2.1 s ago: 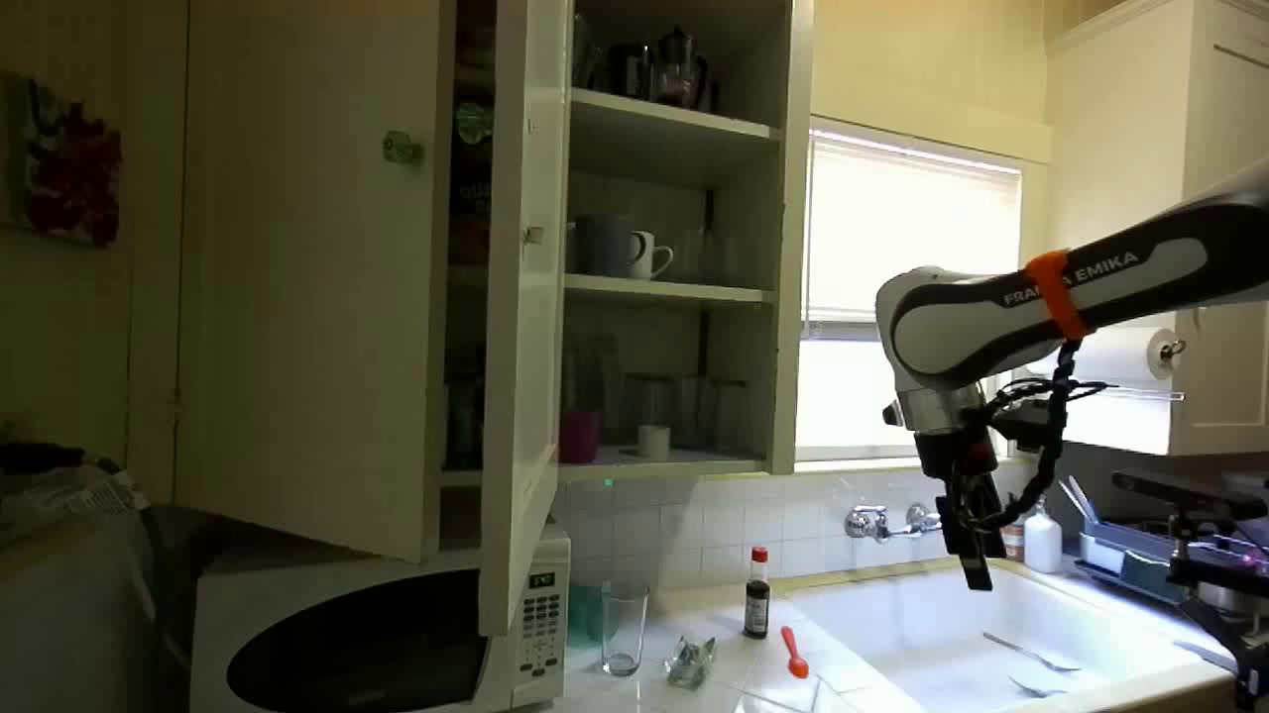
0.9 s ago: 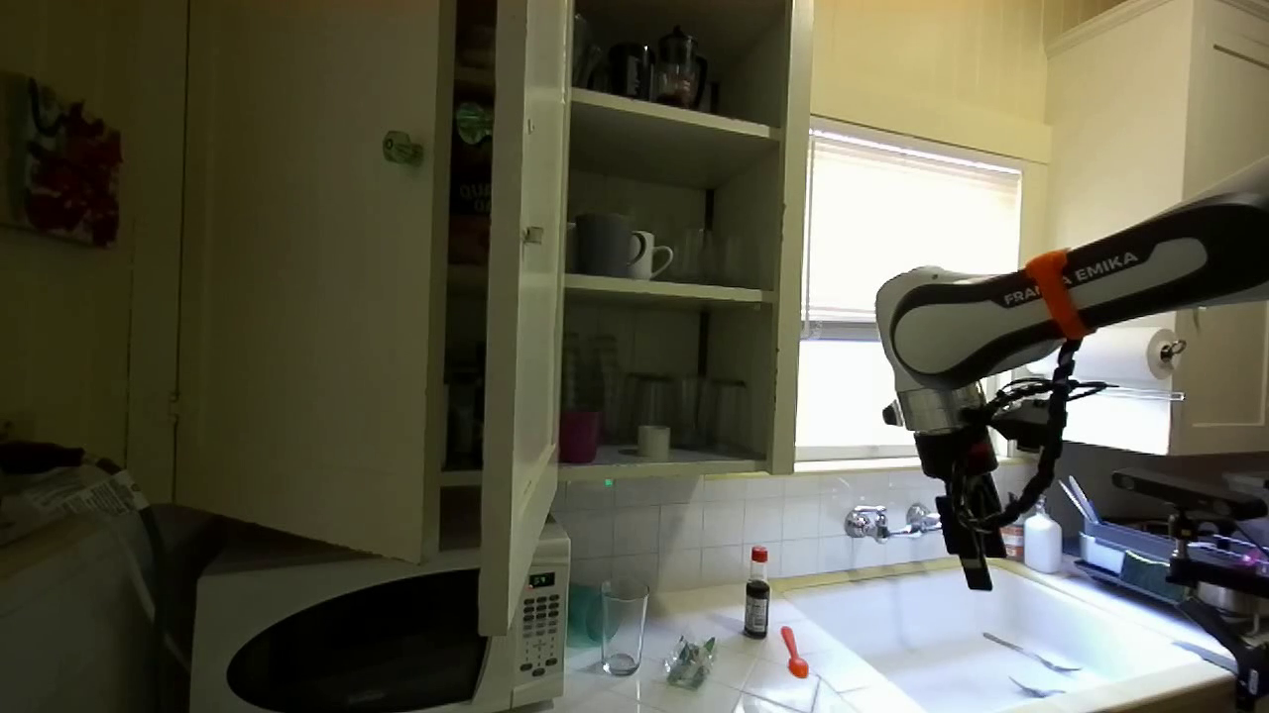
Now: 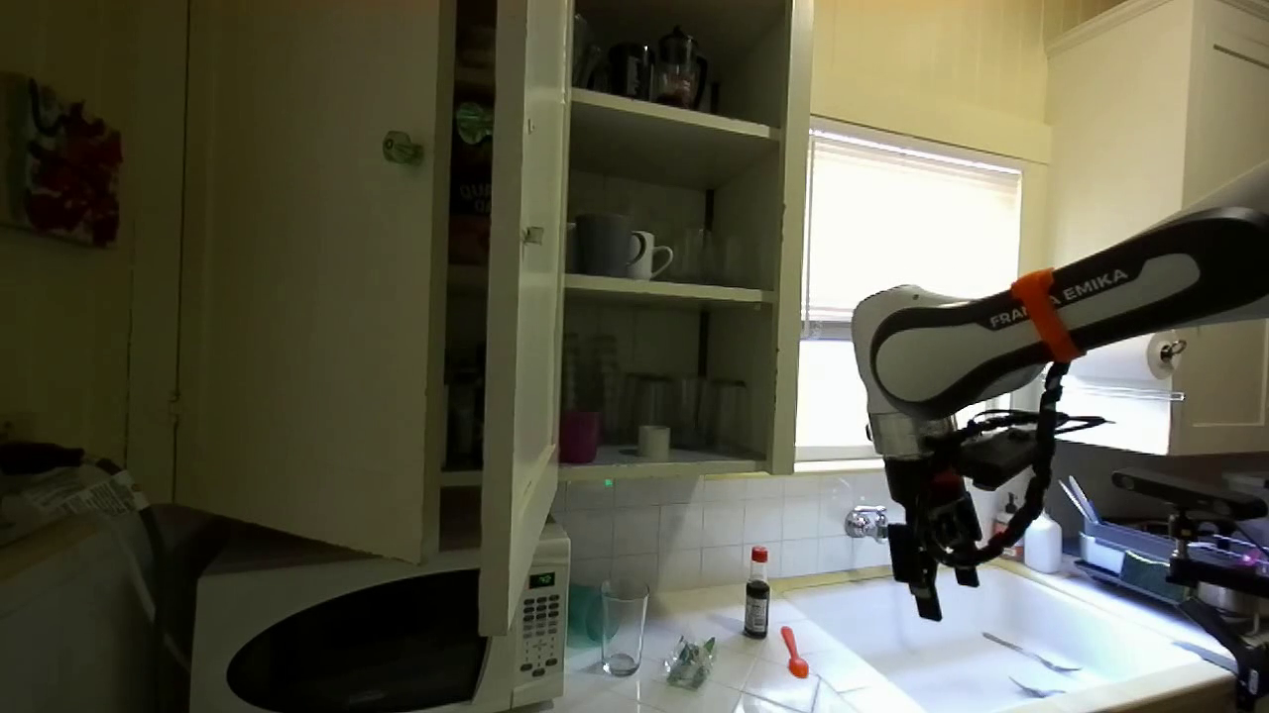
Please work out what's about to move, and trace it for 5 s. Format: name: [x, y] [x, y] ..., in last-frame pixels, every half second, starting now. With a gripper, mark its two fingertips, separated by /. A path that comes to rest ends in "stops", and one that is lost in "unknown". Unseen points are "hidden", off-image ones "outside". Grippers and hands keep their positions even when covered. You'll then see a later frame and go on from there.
gripper: [969, 584]/[935, 616] [940, 680]/outside outside outside outside outside outside outside outside outside outside

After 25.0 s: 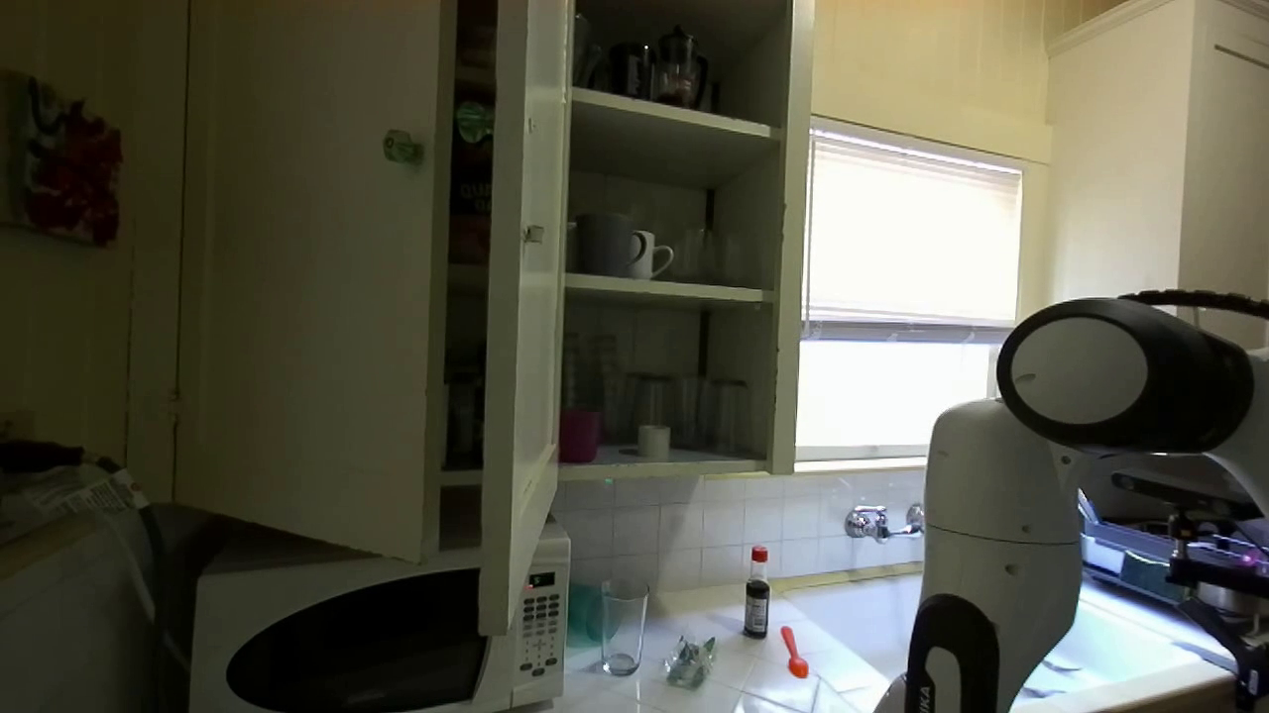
gripper: outside outside outside outside outside outside outside/[816, 711] [871, 616]/[811, 621] [855, 540]/[796, 549] [855, 483]/[798, 491] [821, 400]/[769, 410]

